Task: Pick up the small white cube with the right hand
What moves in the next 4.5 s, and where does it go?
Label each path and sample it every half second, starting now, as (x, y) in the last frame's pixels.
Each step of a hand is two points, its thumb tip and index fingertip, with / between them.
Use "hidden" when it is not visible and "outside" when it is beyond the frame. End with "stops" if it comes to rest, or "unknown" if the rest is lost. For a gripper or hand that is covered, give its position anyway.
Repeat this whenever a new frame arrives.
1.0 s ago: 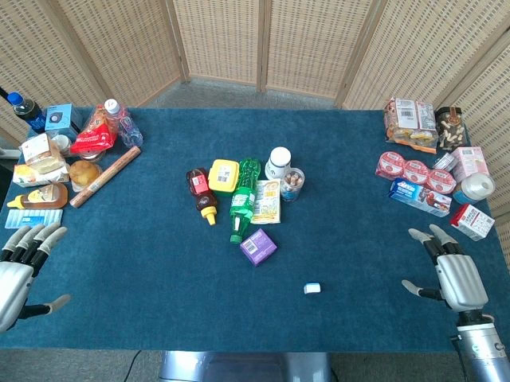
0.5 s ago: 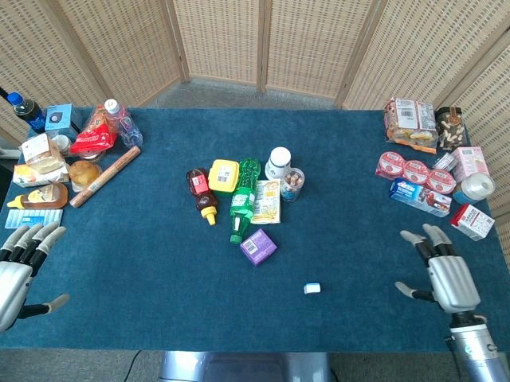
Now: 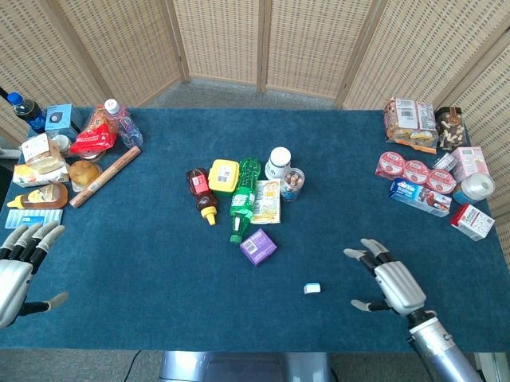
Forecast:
small white cube: (312, 288) (312, 288) (312, 288) (312, 288) (312, 288) (312, 288) (312, 289) (313, 291) (310, 286) (306, 275)
right robot hand: (352, 302)/(345, 251) (331, 306)/(319, 263) (320, 306)/(308, 270) (318, 301)/(308, 269) (313, 300)/(307, 272) (311, 298)/(308, 276) (310, 298)/(312, 280) (309, 298)/(317, 285) (306, 294)/(315, 282) (302, 283)/(312, 271)

